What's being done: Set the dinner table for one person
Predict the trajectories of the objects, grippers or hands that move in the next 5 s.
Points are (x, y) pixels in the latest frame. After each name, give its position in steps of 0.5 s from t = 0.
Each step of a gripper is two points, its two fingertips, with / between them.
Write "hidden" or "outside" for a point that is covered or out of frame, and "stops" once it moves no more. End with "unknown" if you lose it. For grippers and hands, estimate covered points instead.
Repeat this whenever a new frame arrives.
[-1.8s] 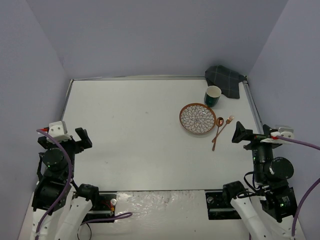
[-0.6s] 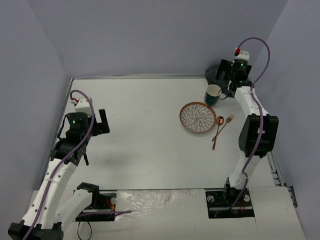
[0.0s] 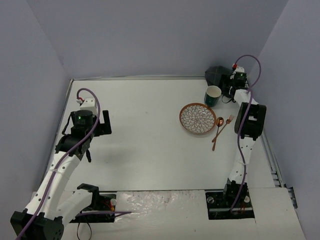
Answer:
dark checked cloth placemat: (225, 80) (224, 81) (222, 57) (200, 39) (138, 118) (140, 148) (141, 150) (141, 150) (137, 149) (133, 148) (130, 155)
robot's left gripper: (88, 126)/(108, 124) (89, 127)/(109, 126) (88, 127)/(108, 125) (85, 126)/(106, 124) (76, 129)/(98, 125) (91, 138)/(110, 134) (99, 141)/(117, 137) (98, 141)/(116, 137) (96, 141)/(114, 137) (70, 141)/(91, 133) (63, 148)/(83, 138)
robot's right gripper: (219, 88)/(233, 91) (224, 88)/(228, 89) (232, 79)/(233, 79) (207, 31)/(209, 30) (143, 120)/(145, 119) (151, 149)/(165, 136) (142, 143)/(152, 132) (141, 144)/(146, 139) (139, 128)/(140, 127) (126, 136)/(127, 135) (122, 167)/(127, 152)

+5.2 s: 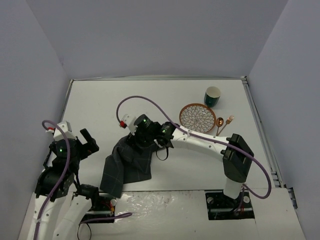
dark checked cloth placemat: (129, 163) (129, 163) (130, 160) (130, 159) (132, 157) (139, 149) (140, 142) stops
robot's left gripper: (74, 148)/(94, 139) (97, 147)/(114, 140) (106, 148)/(122, 142) (108, 147)/(124, 142) (119, 148)/(133, 143) (140, 126)/(141, 126) (131, 108)/(144, 104) (89, 135)/(106, 125) (89, 144)/(106, 135) (97, 154)/(112, 144) (103, 158)/(116, 146)
robot's right gripper: (134, 150)/(141, 137) (145, 154)/(151, 144) (151, 141)/(156, 138) (159, 128)/(160, 128) (165, 128)/(166, 127) (169, 124)/(176, 122) (154, 143)/(164, 136) (139, 156)/(145, 149) (139, 156)/(143, 151) (141, 154)/(141, 153) (140, 148)/(140, 147)

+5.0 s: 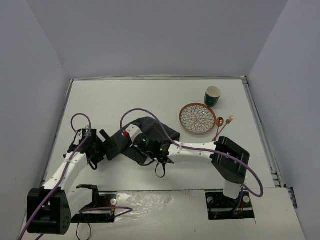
robot's left gripper: (103, 158)/(116, 146) (99, 154)/(113, 143) (102, 160)/(116, 152) (105, 157)/(118, 152) (107, 155)/(121, 152) (106, 155)/(117, 153) (105, 154)/(118, 152) (109, 155)/(121, 154) (109, 152)/(122, 153) (111, 155)/(122, 157) (110, 154)/(119, 154)
robot's right gripper: (140, 148)/(140, 147) (141, 143)/(142, 142) (144, 138)/(145, 137) (148, 135)/(148, 134) (148, 136)/(149, 135) (149, 135)/(150, 134) (149, 135)/(150, 134) (151, 135)/(152, 134) (152, 135)/(153, 134) (154, 134)/(154, 133) (158, 133)/(159, 132)

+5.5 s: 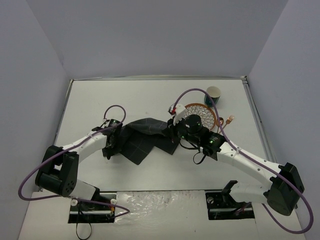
dark checked cloth placemat: (143, 139) (141, 139) (122, 128) (113, 131) (109, 136) (113, 143) (122, 120) (121, 119) (121, 119) (121, 119) (119, 121)
robot's left gripper: (112, 153)/(114, 153) (108, 150)/(109, 150) (78, 106)/(80, 105) (56, 105)/(57, 105) (43, 118)/(44, 118) (80, 93)/(81, 93) (99, 82)/(100, 82) (104, 77)/(110, 77) (95, 79)/(112, 75) (117, 128)/(133, 126) (112, 138)/(129, 135)
robot's right gripper: (162, 131)/(163, 130) (163, 131)/(164, 130) (163, 108)/(164, 108) (166, 105)/(167, 104) (161, 114)/(162, 113) (152, 120)/(153, 119) (162, 112)/(162, 112) (163, 104)/(169, 103) (161, 106)/(177, 104) (167, 116)/(184, 112) (162, 118)/(177, 115)

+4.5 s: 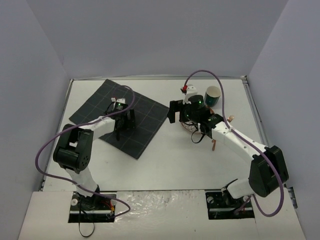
robot's left gripper: (117, 128)/(133, 126) (112, 138)/(129, 135) (109, 138)/(126, 136) (108, 141)/(125, 137) (106, 140)/(122, 134) (104, 146)/(120, 139) (103, 124)/(120, 118) (103, 129)/(119, 123) (97, 118)/(113, 111) (87, 127)/(106, 123) (87, 131)/(106, 127)
robot's right gripper: (167, 116)/(184, 112) (162, 118)/(177, 115) (151, 118)/(163, 118) (153, 117)/(165, 118) (157, 117)/(170, 118) (157, 114)/(171, 114) (172, 109)/(189, 108) (183, 120)/(200, 121) (199, 118)/(213, 126) (203, 122)/(213, 133) (204, 124)/(210, 131)

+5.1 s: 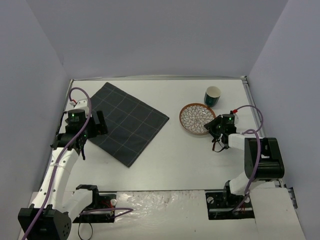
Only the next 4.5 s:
patterned plate with brown rim: (198, 119) (197, 119) (169, 114) (134, 114) (123, 112) (120, 116) (118, 118) stops
robot's right gripper: (205, 125)/(208, 130) (208, 127)/(208, 128) (186, 119)/(188, 119) (145, 111)/(146, 111) (136, 113)/(137, 114) (133, 116)/(134, 117) (130, 118)/(131, 119) (130, 119)/(132, 120) (132, 112)/(144, 115) (180, 98)/(197, 99)

